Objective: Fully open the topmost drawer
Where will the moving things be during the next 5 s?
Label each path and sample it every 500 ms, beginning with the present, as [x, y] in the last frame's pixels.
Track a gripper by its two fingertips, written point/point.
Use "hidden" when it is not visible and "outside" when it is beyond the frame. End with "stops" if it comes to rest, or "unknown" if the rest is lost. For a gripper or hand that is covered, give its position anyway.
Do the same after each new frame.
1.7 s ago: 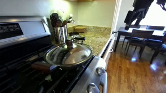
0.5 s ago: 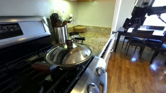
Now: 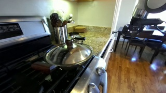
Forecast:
gripper: [133, 37]/[123, 38] [133, 38]/[123, 39] [131, 43]/[121, 43] [127, 45]/[118, 45] [127, 45]/[118, 45] [126, 46]/[117, 45] [125, 47]/[116, 46] [121, 48]/[112, 46] [118, 49]/[110, 47] [115, 49]/[108, 47] [115, 50]/[108, 48]

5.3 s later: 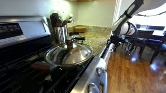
wooden spice drawer with white front: [106, 53] [107, 53] [108, 54] [111, 55] [111, 55] [111, 55] [112, 55] [114, 56] [117, 58] [119, 59] [121, 59]
gripper: [113, 49]/[108, 48] [112, 49]/[110, 48] [116, 50]/[113, 49] [121, 51]/[118, 50] [121, 51]/[119, 50] [121, 51]/[119, 50] [122, 51]/[119, 50] [126, 52]/[123, 51] [131, 53]/[128, 52] [136, 54]/[133, 53] [138, 54]/[135, 54]

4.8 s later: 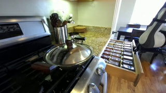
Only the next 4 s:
wooden spice drawer with white front: [121, 59] [121, 59] [121, 59] [120, 59] [120, 59] [121, 59] [125, 60] [128, 61] [129, 61]
gripper: [137, 54]/[134, 54] [138, 55]/[133, 54] [137, 55]/[128, 53] [137, 54]/[126, 54] [141, 56]/[130, 56] [147, 56]/[135, 57] [154, 55]/[142, 58] [161, 55]/[149, 59] [154, 51]/[142, 54]

